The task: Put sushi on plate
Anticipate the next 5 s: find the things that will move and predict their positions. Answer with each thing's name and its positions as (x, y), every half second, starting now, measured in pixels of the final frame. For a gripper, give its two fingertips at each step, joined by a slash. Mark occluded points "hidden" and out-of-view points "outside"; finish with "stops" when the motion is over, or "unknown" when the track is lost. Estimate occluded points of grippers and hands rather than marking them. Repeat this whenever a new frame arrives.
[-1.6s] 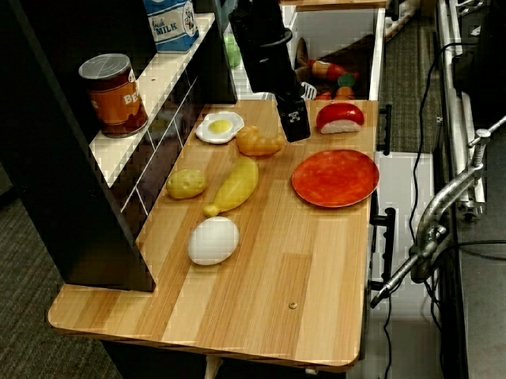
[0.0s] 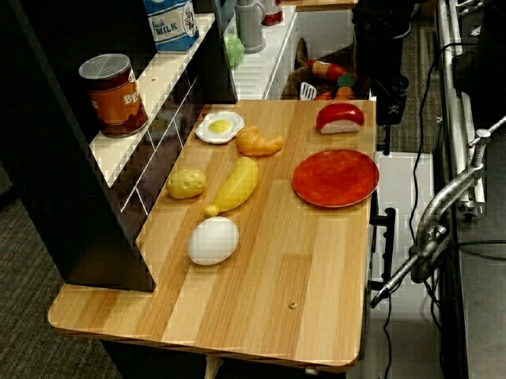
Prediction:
red and white sushi: (340, 118) (340, 118) (340, 118) (337, 120) (330, 109) (322, 95) (314, 81) (343, 116) (372, 151) (377, 169) (367, 177)
black robot gripper: (388, 123)/(379, 94) (366, 112)/(358, 84) (353, 118)/(348, 88) (344, 131)/(341, 103) (338, 121)/(335, 97) (333, 106)/(329, 85) (327, 90)/(323, 74) (353, 127)/(350, 109) (378, 163)/(377, 144) (388, 182)/(390, 158) (387, 188)/(395, 158)

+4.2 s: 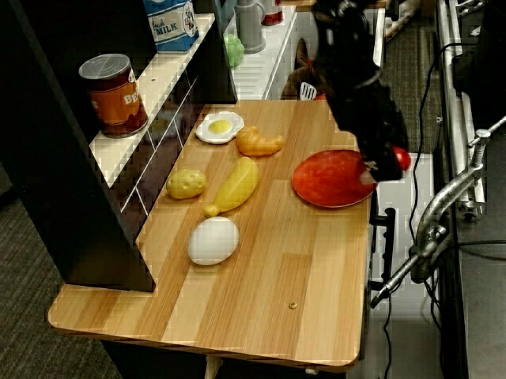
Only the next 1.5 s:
red and white sushi: (383, 165) (373, 172) (367, 177) (367, 177)
black robot gripper: (388, 178)/(387, 158) (388, 184)/(392, 158) stops

